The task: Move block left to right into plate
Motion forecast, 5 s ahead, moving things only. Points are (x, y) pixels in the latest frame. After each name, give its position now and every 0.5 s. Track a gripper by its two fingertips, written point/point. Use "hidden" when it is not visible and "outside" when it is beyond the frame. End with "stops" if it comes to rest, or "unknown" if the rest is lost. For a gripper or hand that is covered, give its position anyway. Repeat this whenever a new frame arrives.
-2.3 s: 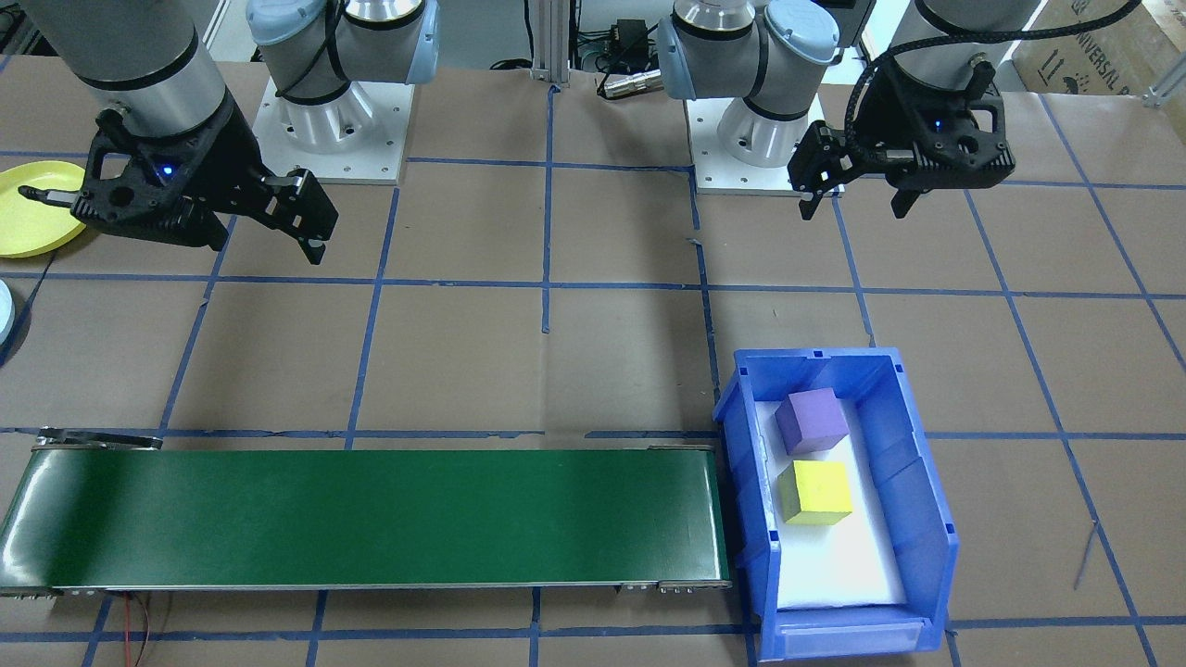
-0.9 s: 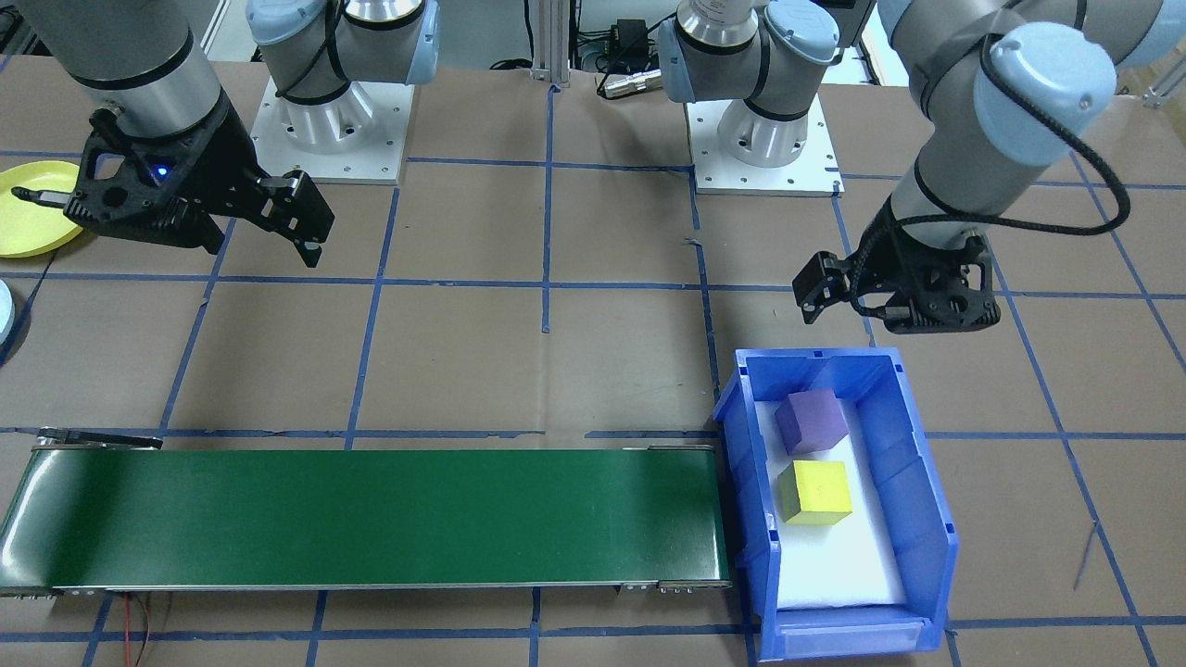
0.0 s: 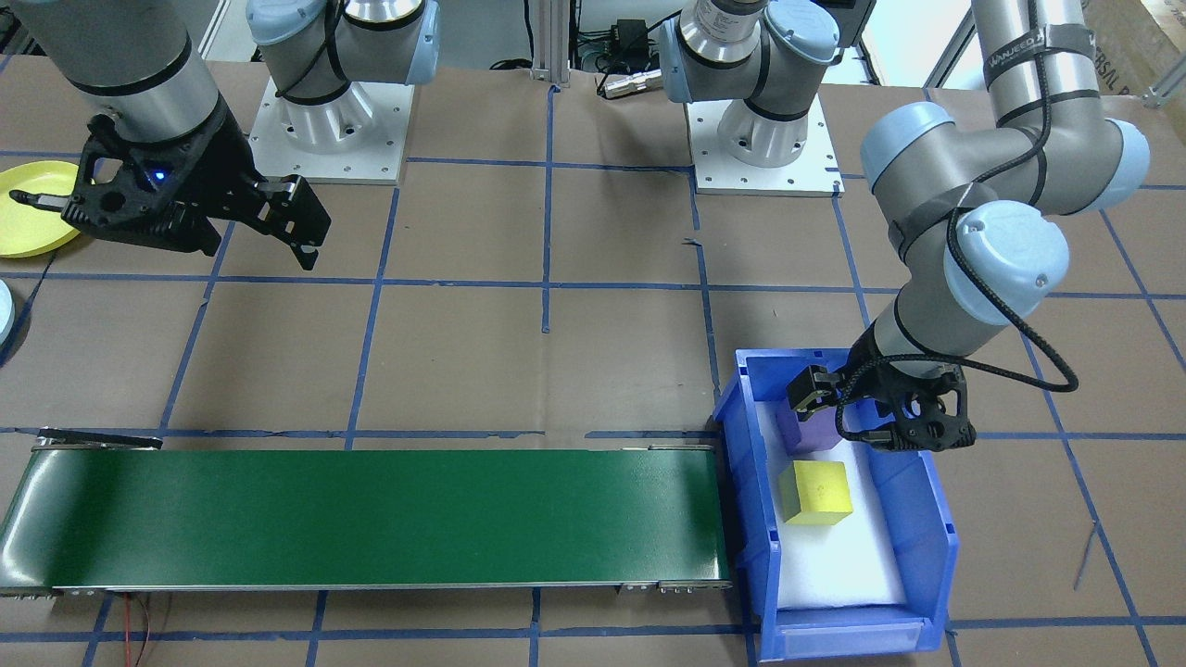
purple block: (812, 421) (830, 404) (848, 387) (853, 380) (783, 433) (712, 487) (663, 512) (629, 515) (598, 515) (566, 515) (534, 515)
left gripper: (308, 269)/(211, 254) (308, 269)/(212, 254) (309, 270)/(213, 255) (310, 270)/(213, 256) (310, 270)/(214, 255) (311, 269)/(215, 254) (313, 269)/(216, 254) (315, 269)/(218, 254) (311, 269)/(216, 254) (310, 269)/(215, 254) (282, 271)/(186, 255)
right gripper: (797, 419)/(851, 424) (808, 401)/(867, 405) (819, 384)/(883, 387) (819, 376)/(887, 378) (751, 427)/(815, 432) (683, 478)/(744, 485) (664, 497)/(732, 502) (690, 492)/(771, 495) (771, 501)/(851, 509) (803, 502)/(882, 513) (784, 497)/(858, 507)

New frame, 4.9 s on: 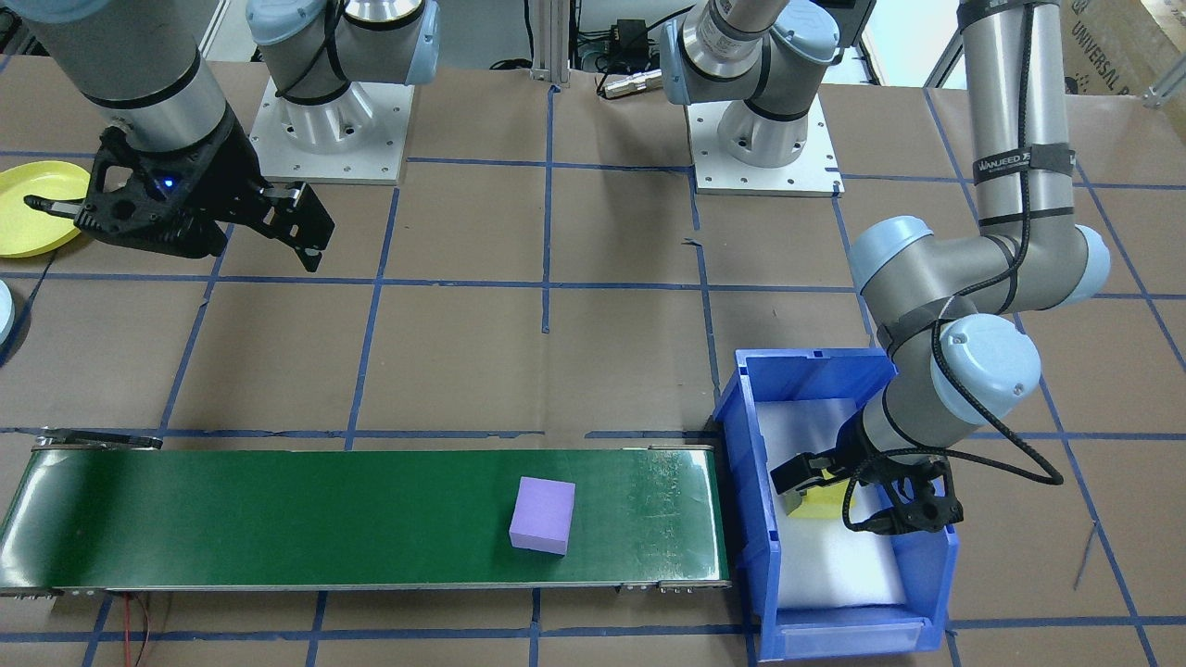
purple block: (543, 515) (512, 515) (481, 515) (450, 515) (419, 516) (388, 517) (358, 517) (328, 517) (298, 517) (267, 517) (235, 517)
yellow block: (815, 491) (815, 491) (817, 487) (819, 478) (820, 437) (821, 397) (776, 431) (723, 478) (671, 524) (641, 524) (611, 524)
left gripper: (311, 269)/(215, 254) (207, 278)/(113, 259) (151, 298)/(58, 282) (111, 326)/(21, 313) (121, 390)/(35, 380) (132, 454)/(50, 446) (142, 473)/(64, 465) (153, 485)/(78, 476) (163, 497)/(93, 487) (174, 507)/(114, 494) (184, 518)/(135, 500)
right gripper: (780, 497)/(856, 508) (793, 498)/(861, 506) (792, 490)/(860, 499) (789, 475)/(858, 485) (785, 432)/(862, 434) (781, 388)/(865, 383) (740, 416)/(823, 415) (693, 455)/(773, 459) (647, 495)/(723, 504) (715, 379)/(799, 382) (783, 263)/(875, 261)

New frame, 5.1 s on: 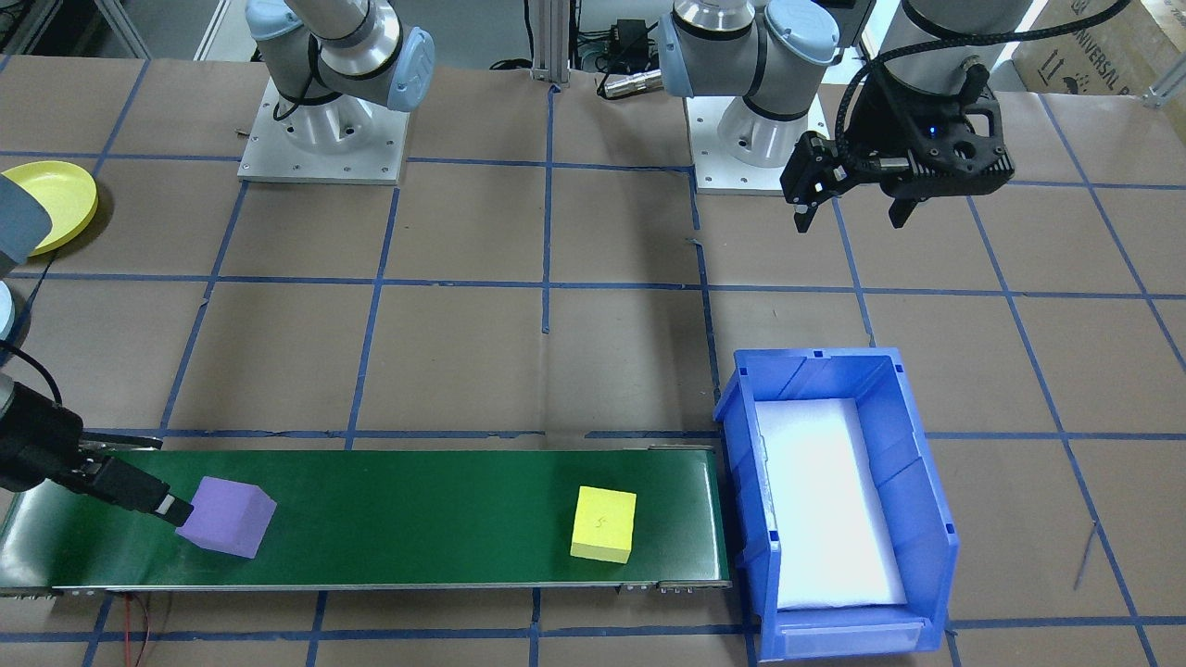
purple block: (226, 517) (191, 517) hidden hidden hidden hidden hidden hidden hidden hidden hidden
yellow block: (602, 524) (570, 524) (539, 524) (509, 524) (479, 524) (448, 524) (416, 524) (385, 524) (353, 524) (322, 524) (294, 524)
right gripper: (802, 230)/(897, 226) (797, 204)/(893, 200) (791, 191)/(887, 188) (784, 188)/(879, 187) (777, 184)/(871, 186) (776, 168)/(871, 173) (777, 146)/(875, 155) (779, 133)/(877, 145) (781, 132)/(878, 145) (784, 131)/(880, 144) (794, 130)/(890, 143)

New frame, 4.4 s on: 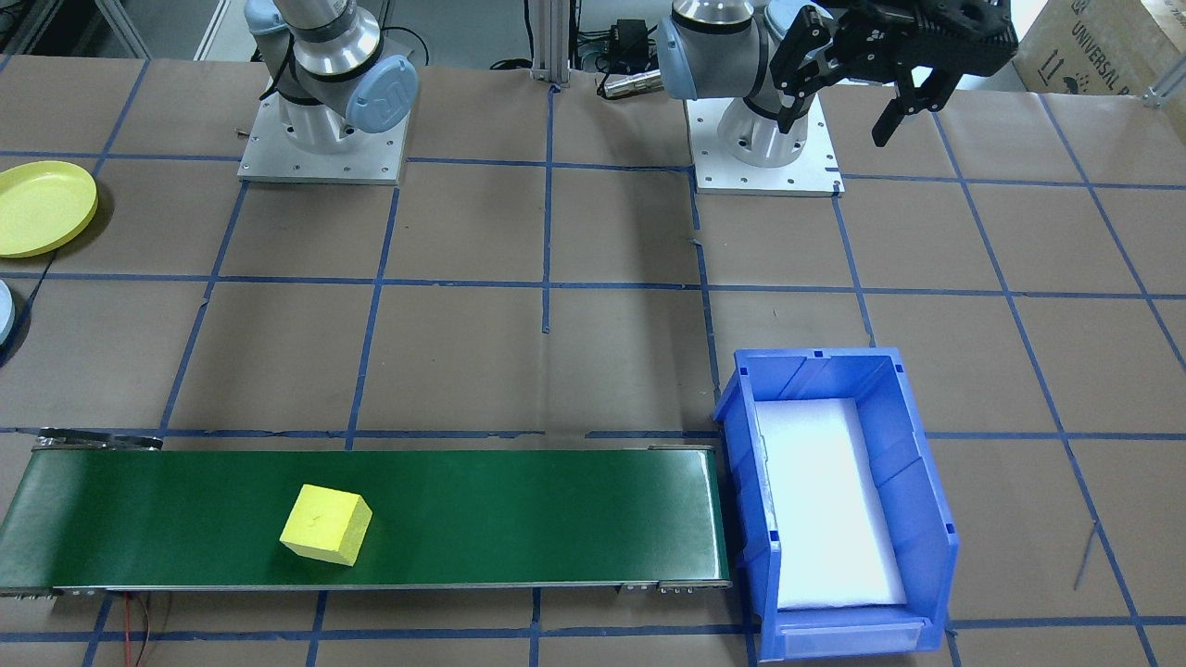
yellow block: (326, 524) (298, 524) (268, 524) (234, 524) (203, 525) (176, 526) (149, 528) (90, 456) (19, 354) (14, 273) (9, 193)
left gripper: outside outside (104, 454)/(23, 439) (131, 480)/(54, 464) (150, 501)/(84, 481) (163, 517)/(114, 493) (176, 534)/(143, 504) (123, 464)/(95, 436) (43, 358)/(15, 335) (37, 277)/(11, 257) (32, 196)/(7, 178)
right gripper: (782, 132)/(878, 145) (793, 130)/(888, 143) (810, 137)/(903, 148) (841, 162)/(933, 166) (829, 187)/(920, 193) (785, 214)/(876, 225) (741, 241)/(832, 258) (728, 262)/(820, 281) (726, 282)/(821, 300) (747, 291)/(842, 307) (767, 300)/(864, 313)

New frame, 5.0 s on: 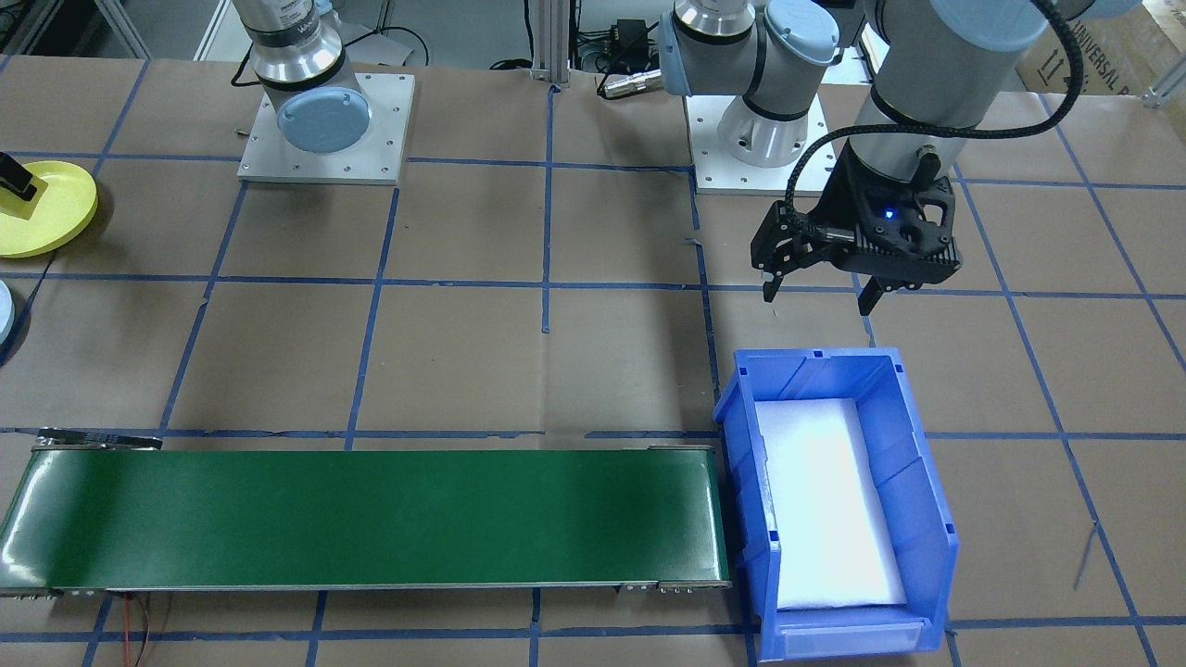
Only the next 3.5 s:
left gripper: (32, 196)/(7, 178) outside outside outside outside (249, 258)/(153, 251) (284, 245)/(184, 239) (315, 233)/(211, 230)
right gripper: (767, 300)/(864, 313) (779, 300)/(874, 304) (790, 300)/(885, 295) (792, 302)/(887, 294) (790, 304)/(886, 297) (787, 304)/(883, 298) (781, 301)/(877, 296) (776, 298)/(871, 295)

